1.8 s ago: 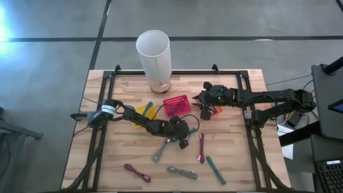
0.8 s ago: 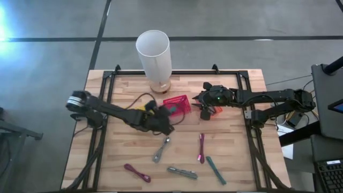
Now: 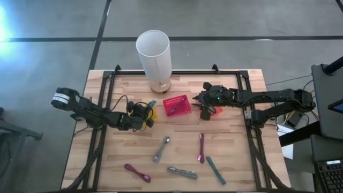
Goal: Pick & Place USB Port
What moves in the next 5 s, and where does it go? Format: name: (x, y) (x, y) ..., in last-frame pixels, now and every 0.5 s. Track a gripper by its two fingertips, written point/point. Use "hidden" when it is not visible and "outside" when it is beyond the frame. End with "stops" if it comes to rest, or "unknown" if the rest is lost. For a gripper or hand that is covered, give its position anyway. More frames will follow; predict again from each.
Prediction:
robot's left gripper: (151, 107)/(152, 107) (150, 106)/(151, 108) (153, 103)/(156, 106) (161, 99)/(163, 103) (167, 96)/(169, 100) (167, 93)/(169, 97) (168, 91)/(170, 95) stops
robot's right gripper: (192, 104)/(192, 100) (192, 104)/(193, 100) (192, 104)/(193, 100) (201, 119)/(202, 115) (206, 138)/(207, 134) (213, 157)/(215, 154) (207, 164)/(209, 161) (209, 162)/(212, 159) (210, 162)/(212, 159) (218, 162)/(222, 160) (217, 163)/(220, 161)

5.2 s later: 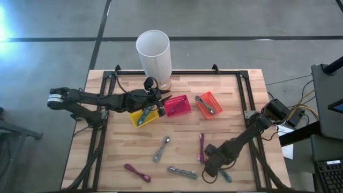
teal cutlery bundle: (220, 170) (217, 166) (205, 136) (198, 121) (196, 115) (190, 116) (186, 118) stops
robot's left gripper: (169, 90)/(171, 94) (169, 90)/(171, 94) (172, 100)/(173, 104) (179, 115)/(179, 119) (181, 115)/(181, 120) (184, 114)/(184, 118) (184, 113)/(184, 118) (184, 114)/(184, 119) (184, 114)/(184, 118) (184, 113)/(184, 120) (190, 114)/(190, 120)
robot's right gripper: (215, 164)/(216, 163) (211, 160)/(211, 160) (204, 130)/(204, 129) (196, 120)/(196, 119) (193, 114)/(193, 114) (188, 115)/(188, 114) (185, 117)/(185, 116) (185, 118)/(185, 118) (185, 118)/(185, 117) (185, 116)/(185, 115) (185, 115)/(185, 114)

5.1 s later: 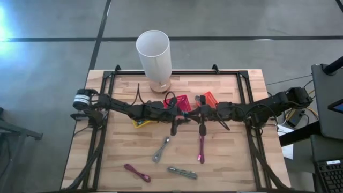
teal cutlery bundle: (185, 118) (184, 118) (163, 112) (146, 111) (143, 113) (142, 113) (142, 112) stops
robot's left gripper: (190, 115)/(190, 119) (188, 116)/(188, 118) (169, 108)/(170, 109) (150, 104)/(150, 105) (145, 107)/(146, 108) (146, 108)/(147, 109) (148, 102)/(150, 105) (160, 113)/(161, 115) (163, 124)/(164, 127) (168, 130)/(169, 133) (172, 135)/(173, 138)

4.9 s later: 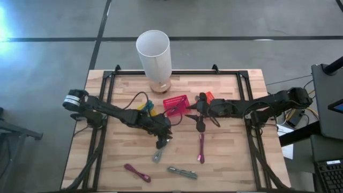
purple cutlery bundle: (137, 173) (137, 173) (137, 173) (137, 172) (138, 172) (144, 166) (166, 141) (172, 122) (177, 103) stops
robot's left gripper: (172, 134)/(173, 137) (163, 153)/(161, 157) (146, 168)/(144, 172) (141, 174)/(139, 178) (140, 172)/(138, 176) (145, 171)/(145, 171) (169, 138)/(169, 139) (179, 110)/(179, 110) (179, 102)/(180, 103) (178, 102)/(179, 103) (177, 100)/(179, 103)
robot's right gripper: (185, 115)/(186, 109) (186, 116)/(187, 109) (186, 116)/(187, 109) (186, 116)/(187, 109) (186, 116)/(187, 109) (186, 116)/(187, 109) (186, 116)/(187, 109) (200, 116)/(201, 110) (204, 118)/(205, 112) stops

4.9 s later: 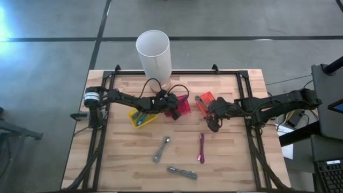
purple cutlery bundle: (202, 148) (202, 148) (202, 148) (202, 148) (201, 142) (200, 134) (199, 126) (200, 119) (202, 112) (196, 114) (191, 115)
robot's left gripper: (177, 100)/(179, 103) (185, 97)/(187, 100) (184, 96)/(186, 100) (184, 96)/(185, 100) (185, 96)/(186, 100) (185, 95)/(186, 100) (184, 99)/(185, 103) (181, 107)/(182, 111) (183, 114)/(184, 118) stops
robot's right gripper: (204, 118)/(206, 113) (204, 126)/(207, 122) (202, 134)/(206, 131) (201, 140)/(205, 137) (198, 140)/(201, 137) (199, 138)/(200, 138) (193, 125)/(193, 125) (202, 113)/(202, 112) (199, 108)/(199, 108) (188, 113)/(188, 113) (185, 114)/(185, 114)

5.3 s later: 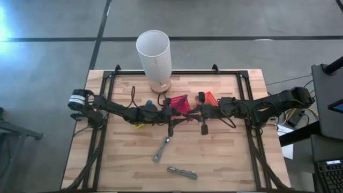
purple cutlery bundle: (187, 116) (187, 117) (187, 117) (184, 115) (177, 111) (173, 104) (174, 103) (178, 107) stops
robot's left gripper: (186, 113)/(186, 117) (188, 113)/(189, 117) (188, 115)/(188, 116) (188, 116)/(188, 116) (183, 113)/(183, 114) (172, 101)/(172, 101) (174, 103)/(174, 104) (173, 99)/(175, 103) (179, 106)/(181, 110) (168, 133)/(169, 137) (161, 141)/(163, 144)
robot's right gripper: (184, 114)/(184, 114) (184, 114)/(184, 114) (184, 115)/(184, 113) (185, 118)/(185, 114) (191, 117)/(190, 112) (195, 111)/(195, 107) (194, 112)/(195, 107) (195, 112)/(195, 107) (198, 118)/(198, 114) stops

